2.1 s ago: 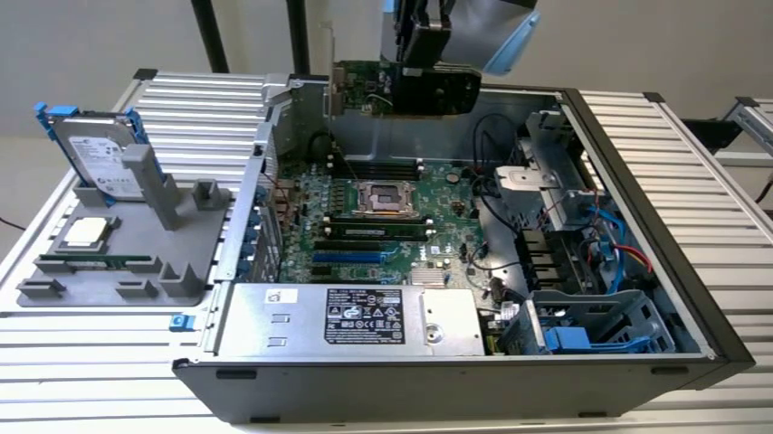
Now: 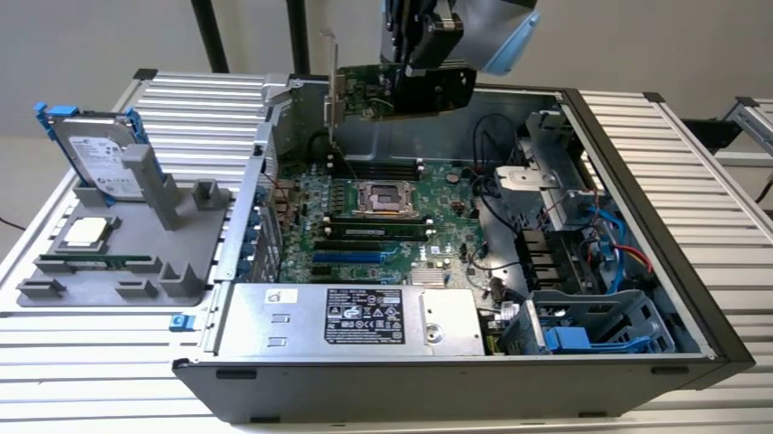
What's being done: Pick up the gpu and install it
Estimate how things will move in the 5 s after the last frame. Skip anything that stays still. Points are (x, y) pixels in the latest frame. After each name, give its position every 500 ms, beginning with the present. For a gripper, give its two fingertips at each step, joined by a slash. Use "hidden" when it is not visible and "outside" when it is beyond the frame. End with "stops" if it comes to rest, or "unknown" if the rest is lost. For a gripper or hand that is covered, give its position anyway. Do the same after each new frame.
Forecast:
graphics card: (397, 90) (397, 90) (398, 92) (398, 95) (398, 98) (398, 101) (397, 104) (397, 107) (397, 110) stops
gripper: (403, 87)/(403, 87) (403, 88)/(403, 88) (403, 90)/(403, 90) (403, 93)/(403, 93) (403, 96)/(403, 96) (402, 101)/(402, 101) (402, 105)/(402, 105) (401, 110)/(401, 110) stops

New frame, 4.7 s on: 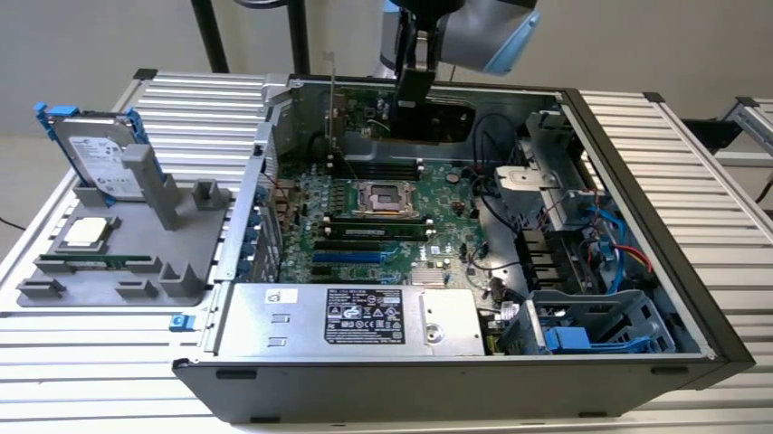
gripper: (401, 115)/(401, 115) (401, 116)/(401, 116) (401, 117)/(401, 117) (401, 117)/(401, 117) (401, 118)/(401, 118) (401, 120)/(401, 120) (403, 123)/(403, 123) (403, 125)/(403, 125) (402, 127)/(402, 127) stops

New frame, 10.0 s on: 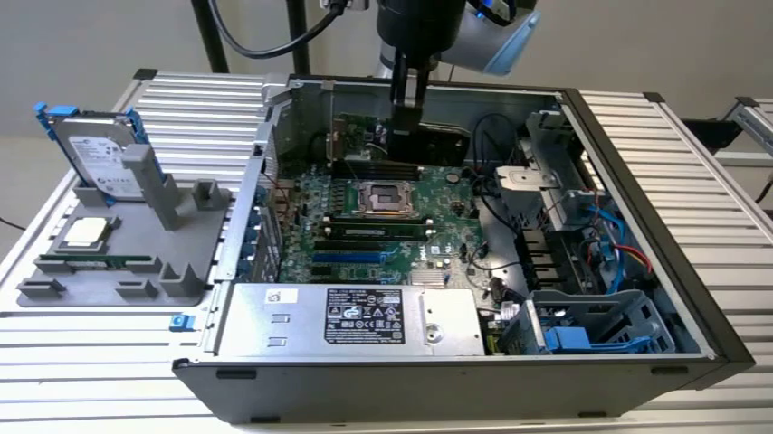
graphics card: (395, 140) (394, 141) (394, 144) (394, 147) (394, 148) (394, 149) (394, 152) (395, 159) (395, 163) (395, 166) (395, 170)
gripper: (398, 140)/(398, 140) (398, 140)/(398, 140) (398, 144)/(398, 144) (397, 147)/(397, 147) (397, 149)/(397, 149) (397, 149)/(397, 149) (398, 153)/(398, 153) (398, 160)/(398, 160) (398, 164)/(398, 164) (398, 167)/(398, 167) (398, 171)/(398, 171)

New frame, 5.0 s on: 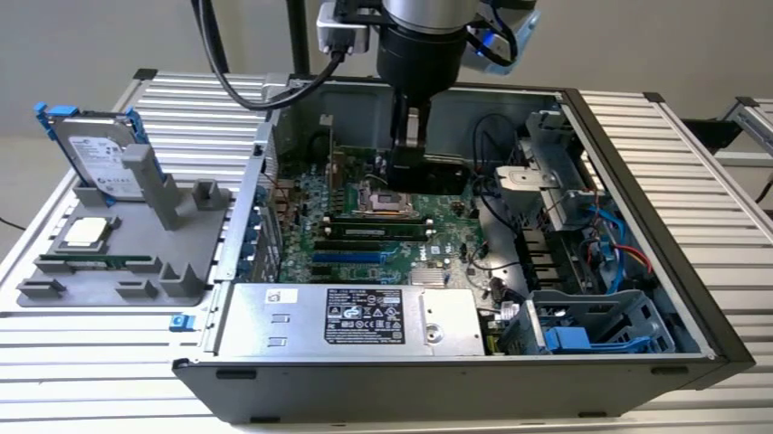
graphics card: (395, 170) (394, 176) (393, 182) (392, 185) (389, 188) (385, 191) (380, 195) (376, 199) (372, 202) (368, 206) (364, 210)
gripper: (398, 171)/(398, 171) (397, 177)/(397, 177) (396, 183)/(396, 183) (395, 186)/(395, 186) (393, 189)/(393, 189) (390, 193)/(390, 193) (384, 196)/(384, 196) (380, 199)/(380, 199) (376, 202)/(376, 202) (372, 206)/(372, 206) (369, 210)/(369, 210)

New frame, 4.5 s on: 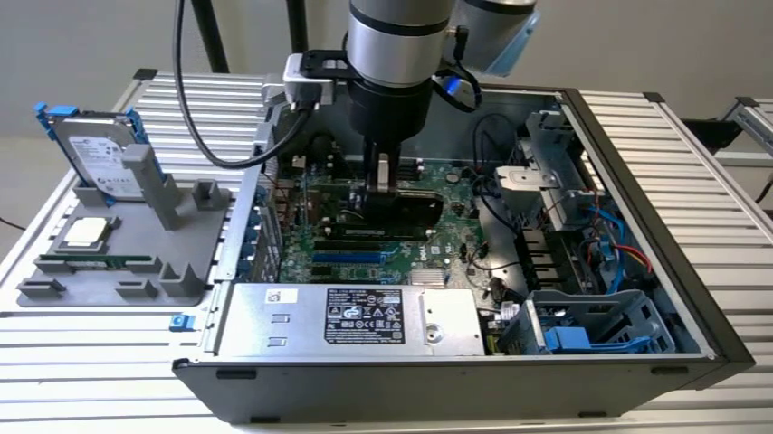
graphics card: (368, 206) (364, 210) (359, 214) (354, 219) (350, 222) (348, 224) (346, 226) (344, 228) (342, 230) (340, 233) (337, 235)
gripper: (372, 206)/(372, 206) (369, 210)/(369, 210) (364, 214)/(364, 214) (360, 218)/(360, 218) (356, 223)/(356, 223) (353, 227)/(353, 227) (352, 229)/(352, 229) (351, 230)/(351, 230) (350, 231)/(350, 231) (348, 234)/(348, 234) (346, 237)/(346, 237)

